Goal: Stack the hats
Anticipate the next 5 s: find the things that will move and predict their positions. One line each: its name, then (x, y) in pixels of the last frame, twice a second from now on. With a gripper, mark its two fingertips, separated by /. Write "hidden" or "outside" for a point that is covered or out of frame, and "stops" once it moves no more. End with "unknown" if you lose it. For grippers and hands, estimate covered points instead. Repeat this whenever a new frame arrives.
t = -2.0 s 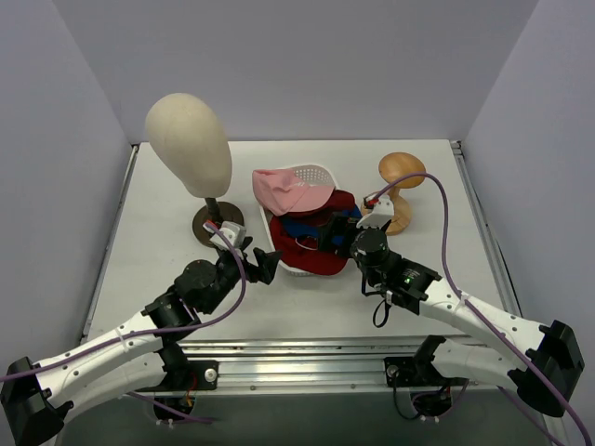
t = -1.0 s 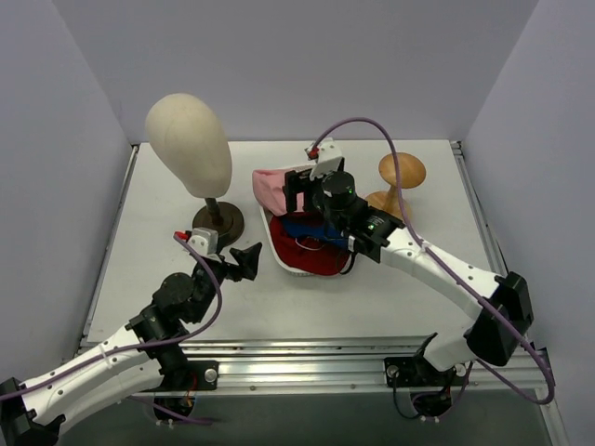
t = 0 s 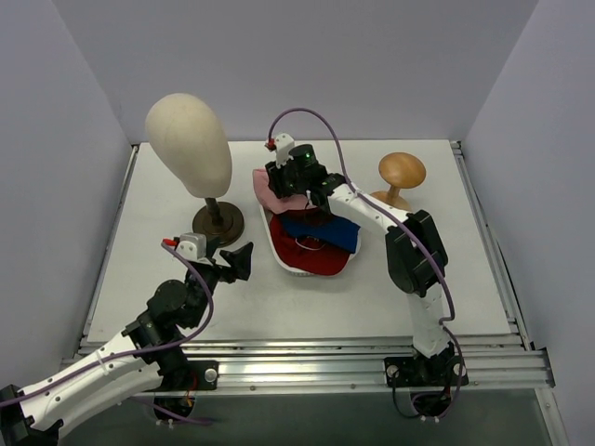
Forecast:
pink baseball cap: (288, 191) (291, 177) (298, 161) (320, 144) (374, 128) (402, 139) (401, 163) (402, 170) (399, 174) (398, 182) (398, 185)
robot's right gripper: (270, 186)/(278, 181) (277, 166)/(281, 164) (290, 158)/(293, 157) (310, 134)/(314, 133) (363, 121)/(367, 120) (416, 126)/(421, 126) (402, 152)/(406, 152) (404, 163)/(409, 163) (399, 168)/(407, 169) (397, 172)/(414, 175) (402, 178)/(425, 187)

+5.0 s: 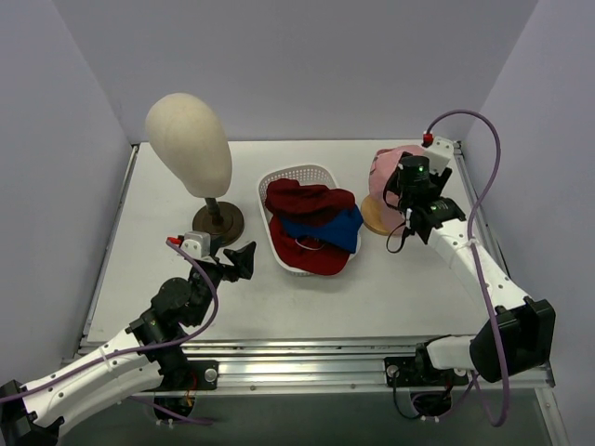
dark red bucket hat: (309, 202) (309, 202) (309, 202) (309, 202) (309, 202) (309, 202) (309, 202) (307, 201) (304, 195) (298, 177) (288, 162)
robot's left gripper: (223, 235)/(254, 241) (223, 239)/(254, 244) (223, 239)/(253, 244) (222, 238)/(253, 243) (222, 238)/(252, 243) (222, 238)/(252, 243) (224, 239)/(254, 244) (223, 239)/(254, 244) (225, 240)/(256, 245) (218, 224)/(250, 225) (240, 200)/(271, 203)
robot's right gripper: (404, 179)/(426, 187) (411, 150)/(437, 160) (386, 154)/(413, 155) (382, 157)/(408, 155) (381, 161)/(409, 158) (373, 162)/(401, 160) (323, 171)/(350, 167) (299, 187)/(322, 178) (308, 182)/(313, 180) (315, 153)/(319, 151) (306, 145)/(310, 144)

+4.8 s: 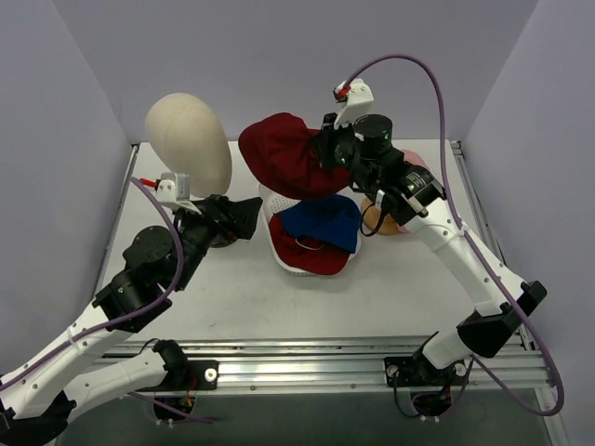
dark red bucket hat: (291, 158) (281, 169) (270, 178) (245, 156) (207, 129) (186, 122) (186, 126) (187, 130) (183, 136) stops
robot's left gripper: (228, 197)/(260, 198) (252, 200)/(281, 204) (265, 201)/(280, 203) (252, 173)/(252, 173) (207, 150)/(207, 150) (179, 132)/(179, 132) (164, 127)/(169, 125) (143, 130)/(163, 119) (135, 157)/(148, 143) (138, 148)/(150, 135) (137, 141)/(149, 129)
robot's right gripper: (310, 140)/(314, 139) (302, 156)/(306, 155) (288, 163)/(292, 162) (284, 147)/(288, 146) (240, 121)/(244, 119) (213, 106)/(218, 104) (231, 88)/(246, 84) (245, 87)/(266, 85) (239, 103)/(258, 108) (233, 109)/(249, 114) (229, 122)/(244, 128)

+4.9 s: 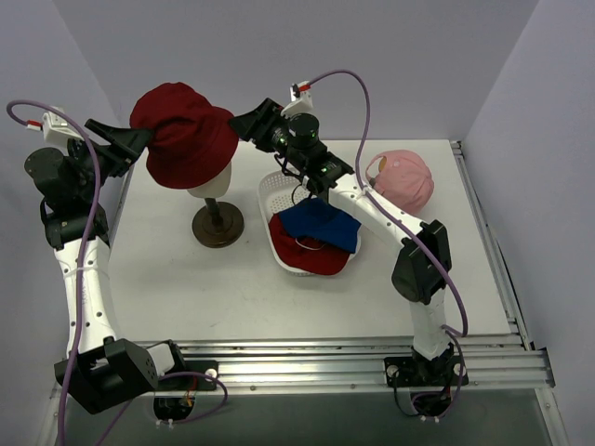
robot's left gripper: (137, 142)/(149, 129) (143, 145)/(154, 132) (143, 145)/(154, 133) (147, 145)/(159, 134) (149, 149)/(163, 137) (145, 156)/(163, 143) (129, 158)/(147, 142) (141, 177)/(154, 160) (146, 171)/(155, 157) (156, 166)/(160, 159) (160, 165)/(160, 165)
robot's right gripper: (229, 122)/(244, 128) (230, 117)/(238, 123) (230, 119)/(236, 123) (232, 121)/(234, 123) (235, 128)/(237, 129) (237, 134)/(238, 135) (237, 136)/(239, 137) (239, 139)/(241, 140) (238, 139)/(241, 140) stops

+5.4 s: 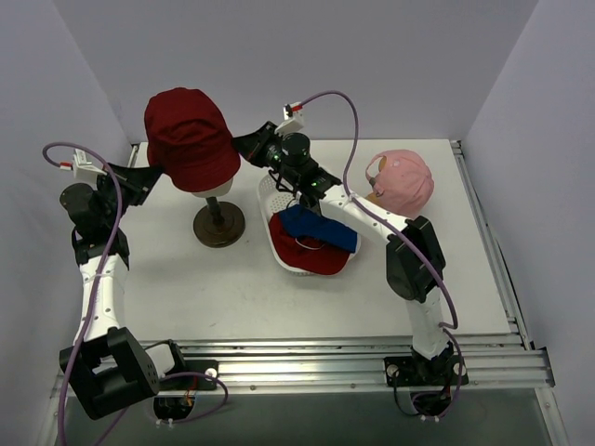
blue bucket hat: (322, 222) (322, 222) (322, 222) (322, 222) (322, 222) (322, 222) (322, 222) (321, 222) (321, 213) (323, 206) (318, 239)
robot's left gripper: (160, 168)/(160, 167) (159, 175)/(162, 170) (133, 187)/(149, 168) (169, 187)/(196, 180) (219, 218)/(246, 221) (239, 214)/(268, 220) (241, 231)/(269, 238) (228, 229)/(257, 233) (214, 228)/(244, 230) (237, 226)/(262, 230) (256, 247)/(276, 247)
robot's right gripper: (234, 142)/(236, 143) (234, 141)/(236, 142) (243, 152)/(251, 154) (273, 167)/(284, 168) (287, 197)/(304, 196) (327, 214)/(349, 213) (327, 223)/(349, 221) (333, 211)/(354, 211) (333, 207)/(337, 207) (332, 189)/(336, 189) (312, 245)/(315, 245)

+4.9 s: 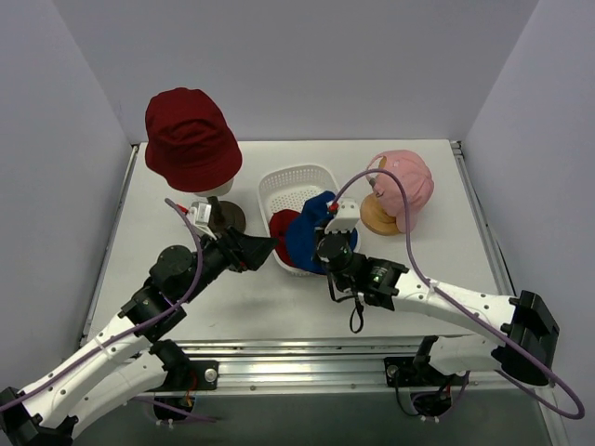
blue bucket hat: (319, 234) (316, 251) (316, 254) (317, 254) (326, 256) (317, 227) (265, 139) (226, 138) (232, 122) (229, 125) (230, 108)
robot's left gripper: (257, 237)/(277, 238) (254, 260)/(274, 260) (259, 262)/(279, 263) (270, 259)/(291, 264) (267, 251)/(285, 254) (249, 211)/(272, 218) (158, 144)/(193, 138) (172, 113)/(185, 107) (173, 105)/(184, 106) (176, 93)/(179, 95) (170, 77)/(170, 77)
robot's right gripper: (314, 234)/(318, 234) (314, 259)/(328, 257) (333, 233)/(351, 234) (335, 246)/(345, 246) (338, 238)/(342, 238) (327, 198)/(331, 197) (263, 95)/(268, 94) (222, 102)/(226, 101) (234, 78)/(238, 76) (234, 78)/(238, 76) (234, 69)/(238, 68)

